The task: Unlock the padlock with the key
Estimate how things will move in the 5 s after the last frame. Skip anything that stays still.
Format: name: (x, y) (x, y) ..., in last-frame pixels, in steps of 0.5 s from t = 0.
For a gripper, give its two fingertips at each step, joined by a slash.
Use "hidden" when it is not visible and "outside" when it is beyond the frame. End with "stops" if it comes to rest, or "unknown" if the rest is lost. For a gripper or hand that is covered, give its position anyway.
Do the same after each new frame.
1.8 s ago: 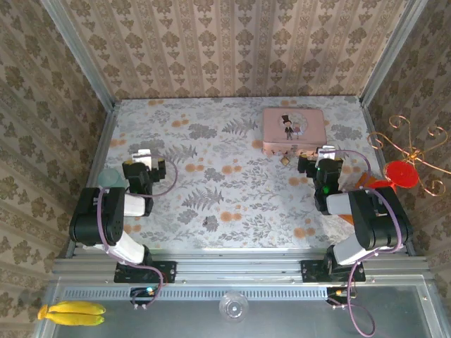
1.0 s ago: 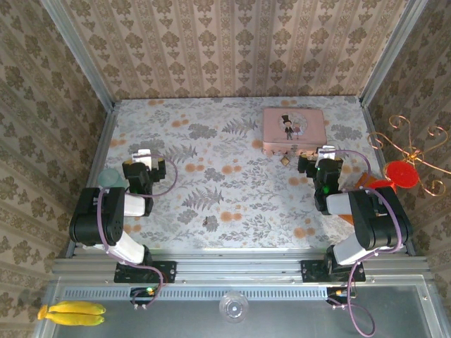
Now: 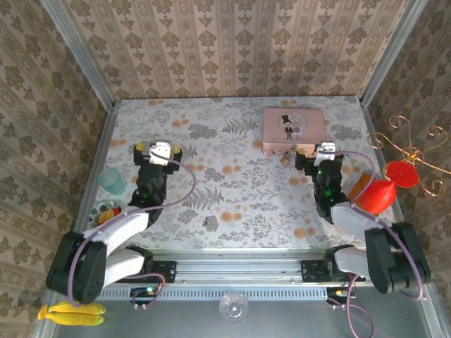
red plastic goblet: (385, 188) (396, 195) (403, 201) stops
robot's left gripper: (144, 143)/(172, 146) (136, 152)/(160, 146) (145, 175)/(165, 167) (165, 176)/(188, 177) (142, 181)/(168, 178) (127, 190)/(154, 182) (127, 193)/(153, 185) stops
robot's right gripper: (304, 150)/(330, 151) (323, 133)/(347, 145) (303, 150)/(327, 159) (267, 158)/(294, 159) (222, 212)/(245, 207) (204, 217)/(221, 216) (202, 219)/(212, 219) (205, 222)/(212, 221) (208, 222)/(210, 222) (213, 223)/(214, 223) (195, 225)/(205, 222)

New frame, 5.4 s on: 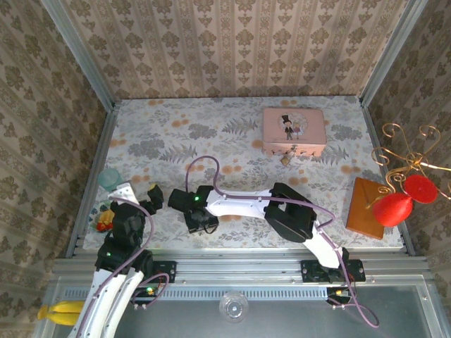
robot's left gripper: (127, 194)/(152, 186) (124, 196)/(150, 187) (123, 196)/(149, 187) (123, 196)/(149, 187) (123, 196)/(149, 187) (123, 196)/(149, 187) (123, 196)/(149, 187) (128, 194)/(153, 185) (178, 180)/(197, 185) (210, 183)/(222, 199) (227, 178)/(234, 192)
robot's right gripper: (196, 227)/(207, 224) (199, 229)/(207, 226) (201, 228)/(207, 226) (204, 227)/(210, 225) (202, 229)/(210, 226) (203, 231)/(210, 227) (206, 230)/(209, 228) (216, 222)/(217, 222) (229, 179)/(230, 179) (229, 166)/(230, 167) (236, 179)/(237, 179)

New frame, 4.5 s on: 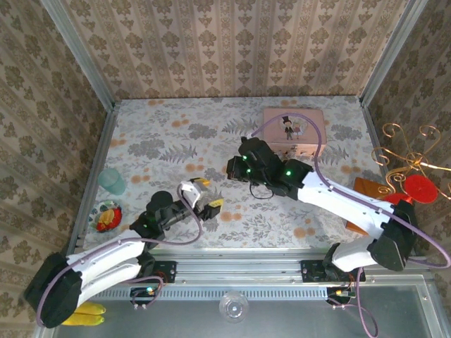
robot's left gripper: (210, 183)/(222, 199) (227, 178)/(234, 192) (235, 186)/(237, 193) (233, 184)/(234, 186) (231, 184)/(231, 184) (225, 182)/(225, 182) (231, 184)/(231, 185) (233, 184)/(233, 185) (233, 185)/(234, 185) stops
robot's right gripper: (229, 167)/(230, 167) (236, 179)/(236, 179) (235, 179)/(235, 179) (234, 180)/(234, 180) (234, 179)/(236, 179) (235, 179)/(239, 181) (233, 182)/(236, 185) (231, 187)/(235, 190) (233, 187)/(236, 189) stops

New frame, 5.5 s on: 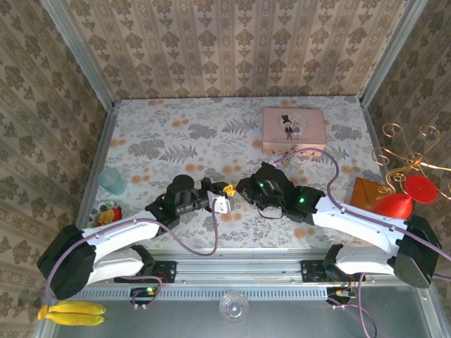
small metal key: (235, 189) (242, 184) (239, 175) (237, 168) (236, 167) (237, 167) (237, 167) (236, 168) (237, 168) (237, 166) (238, 163)
robot's left gripper: (234, 188)/(234, 188) (228, 176)/(232, 186) (212, 160)/(219, 165) (225, 159)/(230, 161) (234, 159)/(236, 160) (236, 161)/(237, 162) (238, 160)/(238, 161) (233, 162)/(233, 162) (236, 165)/(237, 165) stops
robot's right gripper: (237, 187)/(237, 188) (246, 183)/(246, 183) (245, 175)/(245, 175) (240, 170)/(240, 170) (239, 170)/(239, 170) (241, 168)/(242, 168) (243, 168)/(243, 168) (241, 169)/(248, 169) (238, 171)/(243, 170) stops

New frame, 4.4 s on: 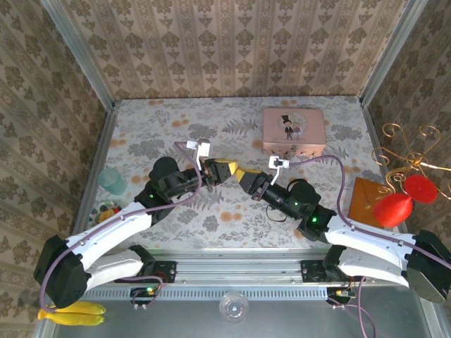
small metal key: (237, 167) (238, 164) (257, 158) (305, 146) (328, 153) (340, 160) (343, 163) (329, 163) (301, 165) (270, 168) (253, 177)
pink tin box: (294, 131) (294, 131) (294, 131) (294, 131) (294, 130) (294, 130) (292, 128) (273, 128) (243, 137) (211, 150) (201, 155)
robot's left gripper: (237, 164)/(237, 164) (237, 163)/(238, 163) (196, 149)/(205, 148) (235, 156)/(247, 158) (271, 154)/(283, 158) (279, 154)/(291, 159) (280, 154)/(287, 157) (270, 156)/(273, 158) (229, 160)/(232, 161) (210, 178)/(213, 178) (210, 187)/(216, 186)
robot's right gripper: (238, 171)/(240, 171) (240, 172)/(240, 171) (252, 158)/(252, 158) (307, 150)/(307, 150) (342, 156)/(342, 156) (339, 164)/(340, 163) (343, 166)/(343, 166) (335, 165)/(335, 165) (302, 163)/(303, 163) (269, 167)/(270, 167) (253, 181)/(254, 181)

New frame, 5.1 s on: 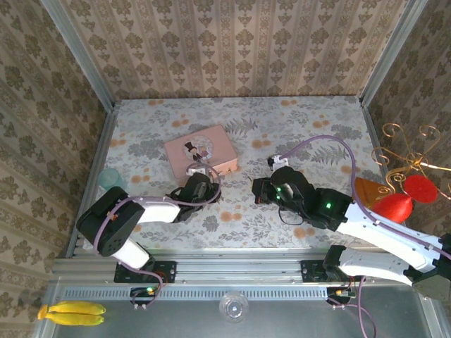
small metal key: (251, 180) (244, 186) (244, 193) (247, 199) (245, 201) (239, 202) (238, 200) (240, 200) (240, 200) (240, 199) (235, 192)
robot's left gripper: (209, 188)/(217, 187) (204, 188)/(215, 186) (209, 187)/(221, 185) (209, 187)/(217, 186) (210, 187)/(217, 186) (212, 184)/(217, 183) (210, 185)/(215, 183) (214, 185)/(221, 184) (217, 180)/(219, 179) stops
robot's right gripper: (254, 183)/(254, 183) (248, 188)/(249, 188) (247, 197)/(247, 197) (251, 203)/(251, 203) (248, 204)/(248, 204) (242, 206)/(243, 206) (241, 203)/(242, 203) (243, 203)/(244, 203) (243, 203)/(243, 203) (243, 202)/(243, 202) (238, 194)/(239, 194)

